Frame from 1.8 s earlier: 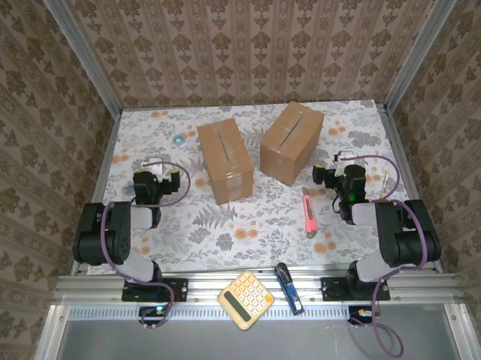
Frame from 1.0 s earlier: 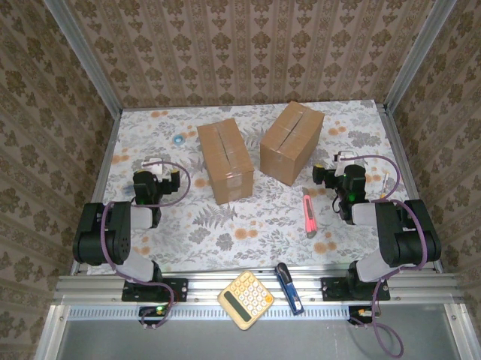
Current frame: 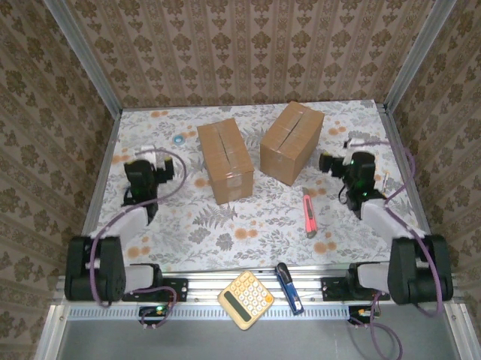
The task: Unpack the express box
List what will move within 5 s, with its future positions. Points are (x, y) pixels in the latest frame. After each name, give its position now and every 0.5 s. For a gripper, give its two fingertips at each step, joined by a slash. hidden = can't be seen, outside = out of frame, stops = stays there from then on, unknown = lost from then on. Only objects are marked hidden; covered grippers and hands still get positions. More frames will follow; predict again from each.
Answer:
taped brown cardboard box: (225, 160) (225, 160) (225, 160) (226, 161) (233, 165) (239, 172) (240, 174) (241, 173) stops
robot's left gripper: (136, 162)/(164, 160) (148, 136)/(175, 128) (191, 144)/(213, 137) (204, 163)/(222, 156) (213, 173)/(230, 166) (224, 184)/(240, 177) (219, 186)/(240, 178) (219, 184)/(240, 177) (216, 173)/(237, 168) (197, 164)/(219, 160) (191, 169)/(214, 164)
robot's right gripper: (326, 154)/(353, 155) (277, 135)/(306, 133) (233, 131)/(256, 128) (228, 134)/(246, 133) (226, 139)/(239, 139) (234, 147)/(247, 146) (230, 151)/(247, 150) (221, 144)/(246, 142) (240, 145)/(267, 142) (290, 197)/(319, 196) (292, 216)/(315, 217)

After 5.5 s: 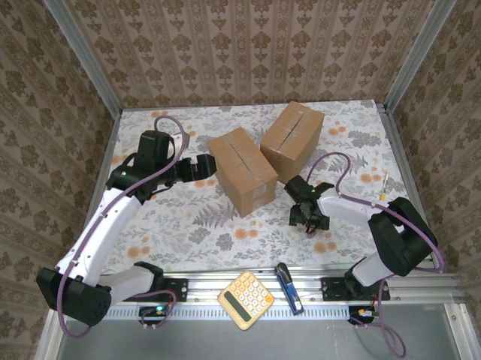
pink utility knife: (309, 214) (307, 214) (305, 206) (303, 192) (298, 181) (286, 175) (280, 171) (273, 161) (269, 140) (269, 138) (269, 135)
robot's left gripper: (190, 170)/(214, 166) (190, 170)/(213, 166) (192, 170)/(215, 167) (219, 167)/(240, 167) (262, 159)/(281, 162) (273, 161)/(286, 163) (278, 161)/(283, 162) (274, 157)/(275, 157) (266, 130)/(266, 130) stops
robot's right gripper: (298, 221)/(319, 224) (302, 222)/(314, 224) (305, 222)/(312, 223) (308, 202)/(315, 203) (293, 195)/(298, 194) (284, 188)/(290, 186) (279, 184)/(284, 183) (266, 180)/(284, 178) (263, 167)/(273, 166) (262, 155)/(267, 152) (264, 151)/(267, 149)

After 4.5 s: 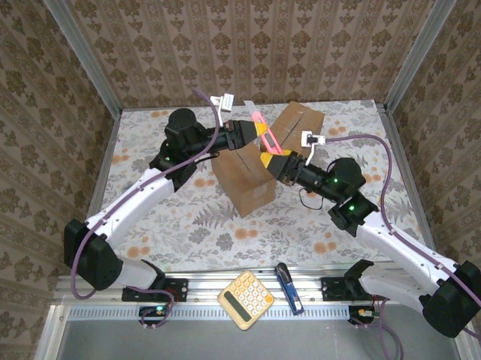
pink utility knife: (269, 138) (269, 135) (268, 133) (267, 132) (267, 130) (261, 124) (250, 128) (241, 140) (238, 142) stops
robot's left gripper: (265, 128)/(265, 128) (265, 127)/(265, 127) (263, 125)/(263, 125) (262, 125)/(262, 125) (260, 126)/(262, 125) (224, 130)/(235, 129) (190, 158)/(208, 150) (200, 160)/(217, 151) (207, 158)/(222, 150) (208, 162)/(223, 154) (211, 162)/(224, 154)
robot's right gripper: (262, 155)/(267, 152) (264, 151)/(267, 149) (266, 147)/(268, 145) (266, 143)/(267, 142) (268, 141)/(268, 140) (268, 134)/(270, 134) (249, 131)/(253, 130) (242, 145)/(246, 143) (240, 147)/(244, 145) stops

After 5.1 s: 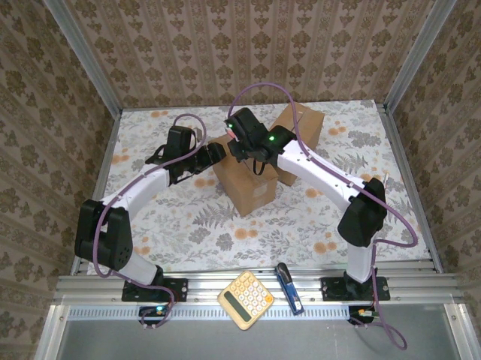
pink utility knife: (237, 140) (237, 142) (237, 143) (237, 144) (237, 146) (238, 146) (239, 146) (239, 147) (239, 148) (240, 152) (240, 155)
robot's right gripper: (238, 145)/(242, 144) (239, 148)/(242, 146) (238, 149)/(242, 147) (239, 150)/(242, 148) (238, 151)/(241, 149) (240, 151)/(243, 150) (238, 152)/(241, 150) (240, 154)/(244, 152) (240, 153)/(244, 152) (242, 156)/(246, 155) (243, 160)/(246, 159)

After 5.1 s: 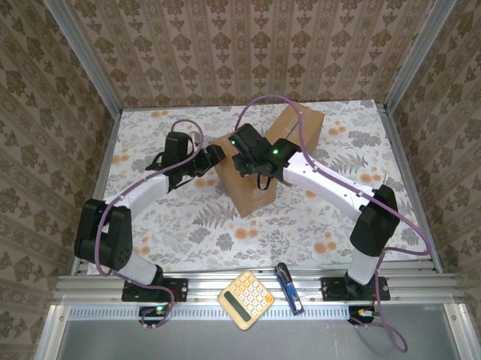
pink utility knife: (240, 156) (242, 160) (245, 166) (248, 172) (251, 178) (257, 189) (265, 198) (284, 200) (292, 200) (295, 199) (297, 197)
robot's left gripper: (213, 164)/(224, 155) (214, 164)/(224, 155) (213, 164)/(224, 155) (213, 164)/(224, 156) (213, 164)/(224, 156) (214, 164)/(224, 156) (215, 165)/(225, 157) (211, 165)/(225, 154) (197, 132)/(207, 129) (206, 124)/(215, 122) (209, 153)/(218, 152)
robot's right gripper: (243, 161)/(247, 160) (245, 165)/(249, 164) (249, 171)/(252, 170) (253, 177)/(257, 175) (256, 184)/(260, 183) (263, 195)/(267, 193) (269, 205)/(273, 203) (283, 203)/(287, 202) (308, 199)/(313, 198) (315, 205)/(319, 205) (317, 202)/(322, 202)

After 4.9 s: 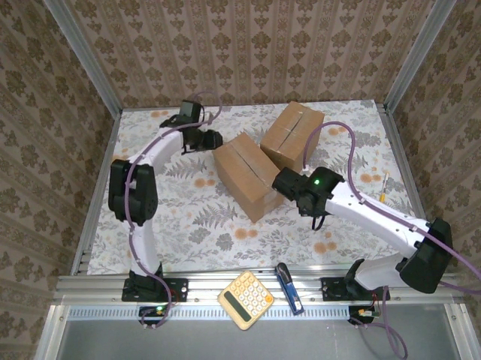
pink utility knife: (298, 199) (291, 189) (288, 183) (289, 183) (294, 169) (299, 156) (286, 149) (270, 144) (268, 146) (271, 154) (271, 155)
robot's left gripper: (211, 145)/(220, 144) (206, 162)/(215, 160) (207, 172)/(216, 170) (196, 166)/(212, 163) (189, 144)/(210, 143) (249, 145)/(263, 156) (266, 139)/(272, 155) (272, 134)/(274, 142) (272, 137)/(272, 137) (273, 140)/(273, 141) (274, 142)/(274, 143)
robot's right gripper: (317, 204)/(322, 203) (310, 195)/(314, 195) (303, 186)/(307, 186) (306, 186)/(310, 186) (334, 177)/(338, 178) (307, 169)/(311, 168) (285, 160)/(287, 159) (274, 159)/(275, 158) (273, 159)/(274, 158) (270, 154)/(275, 149) (263, 158)/(264, 156)

